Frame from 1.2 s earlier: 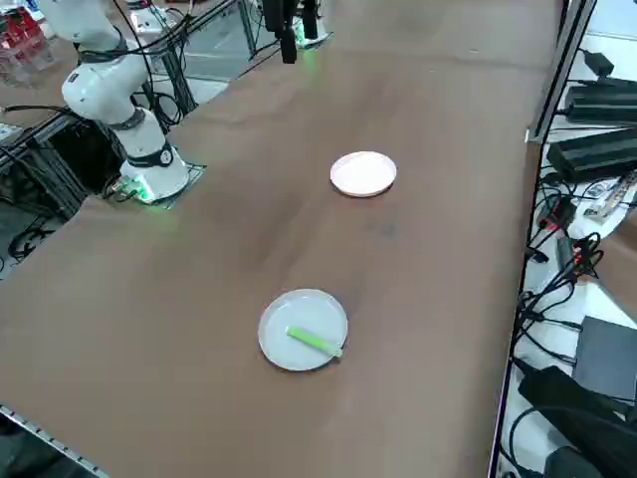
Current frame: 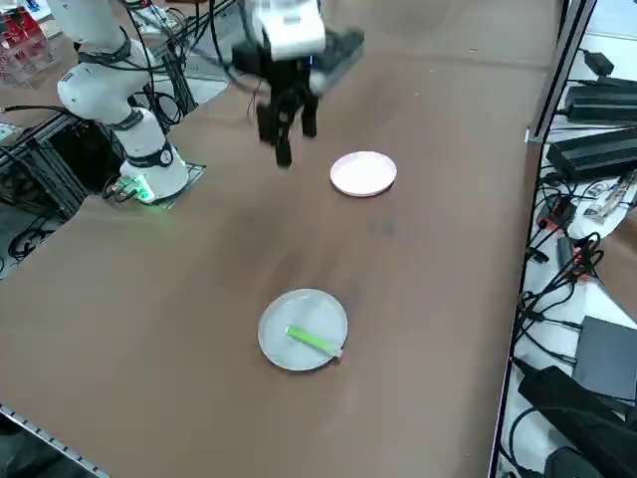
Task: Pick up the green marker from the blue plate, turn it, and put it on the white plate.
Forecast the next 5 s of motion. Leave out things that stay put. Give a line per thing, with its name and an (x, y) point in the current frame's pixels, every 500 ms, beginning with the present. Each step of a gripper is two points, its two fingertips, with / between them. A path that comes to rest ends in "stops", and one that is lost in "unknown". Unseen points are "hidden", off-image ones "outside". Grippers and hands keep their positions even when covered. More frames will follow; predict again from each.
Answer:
green marker: (315, 342) (315, 342) (315, 342) (315, 342) (315, 342) (317, 340) (321, 339) (341, 289) (366, 223) (384, 173) (380, 170)
gripper: (285, 165)/(311, 137) (285, 265)/(313, 234) (282, 316)/(309, 286) (290, 340)/(316, 313) (297, 348)/(321, 323) (302, 354)/(319, 335) (313, 348)/(317, 343) (332, 286)/(337, 280) (365, 202)/(370, 199) (381, 170)/(387, 169) (381, 165)/(387, 165)

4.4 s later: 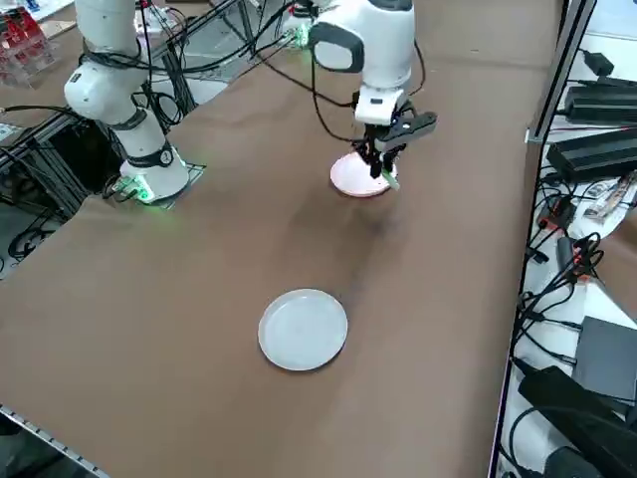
green marker: (385, 173) (381, 171) (377, 168) (373, 165) (368, 171) stops
gripper: (378, 176)/(384, 174) (383, 164)/(389, 164) (376, 167)/(382, 167) (370, 170)/(375, 171) (364, 174)/(369, 175) (355, 172)/(377, 176) (360, 165)/(393, 166) (366, 155)/(401, 146) (359, 150)/(392, 134) (347, 134)/(377, 111) (325, 89)/(356, 62)

